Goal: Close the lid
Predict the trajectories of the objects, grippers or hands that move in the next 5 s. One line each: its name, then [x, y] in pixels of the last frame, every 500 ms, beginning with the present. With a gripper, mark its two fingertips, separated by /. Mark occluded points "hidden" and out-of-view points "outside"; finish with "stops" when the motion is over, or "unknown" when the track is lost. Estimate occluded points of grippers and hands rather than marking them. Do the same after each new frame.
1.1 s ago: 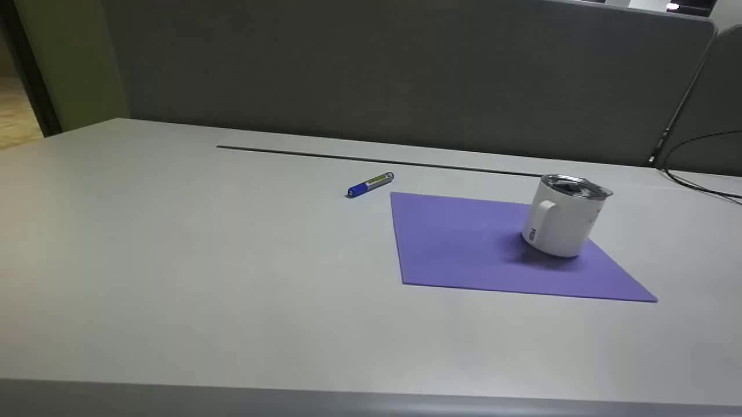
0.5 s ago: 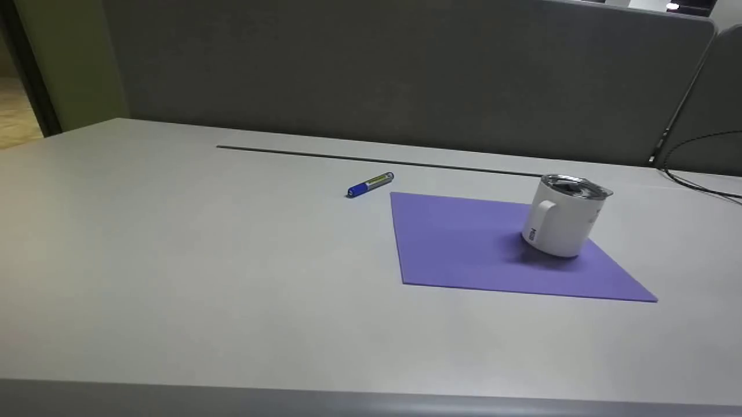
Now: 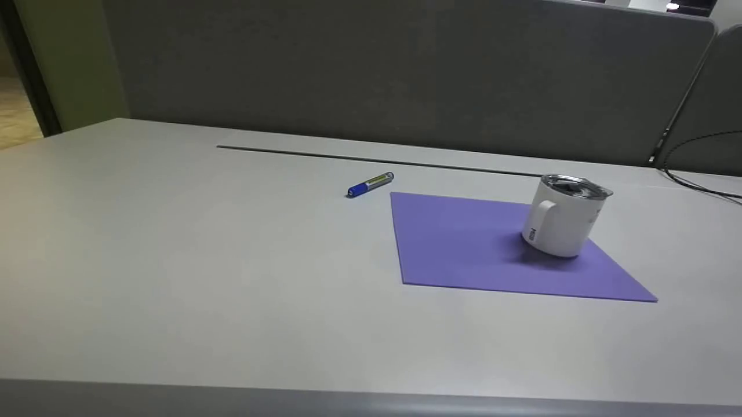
robot gripper: outside [661, 53]/[741, 42] [664, 80]/[741, 70] [645, 92]/[737, 83] [618, 127]/[676, 124] [617, 143]/[650, 141] [616, 159]/[625, 159] [603, 170]/[609, 170] [589, 180]/[595, 180] [575, 190]/[582, 190] [569, 189]/[576, 189]

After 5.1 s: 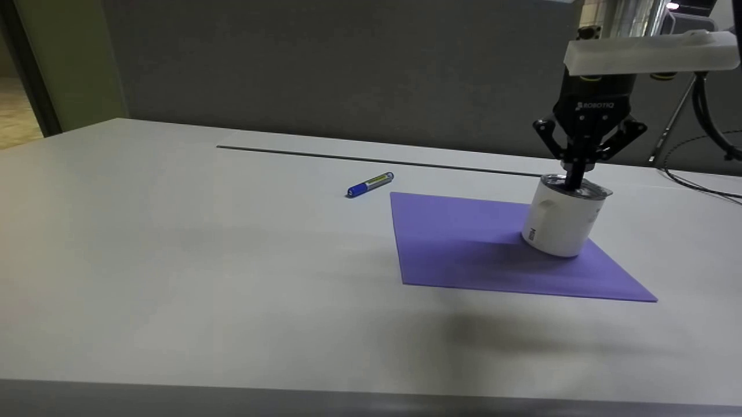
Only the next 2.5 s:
robot gripper: [568, 189]/[575, 189] [569, 182]/[576, 182] [572, 169]/[578, 169] [584, 120]/[591, 120] [576, 104]/[611, 99] [568, 87]/[631, 79]

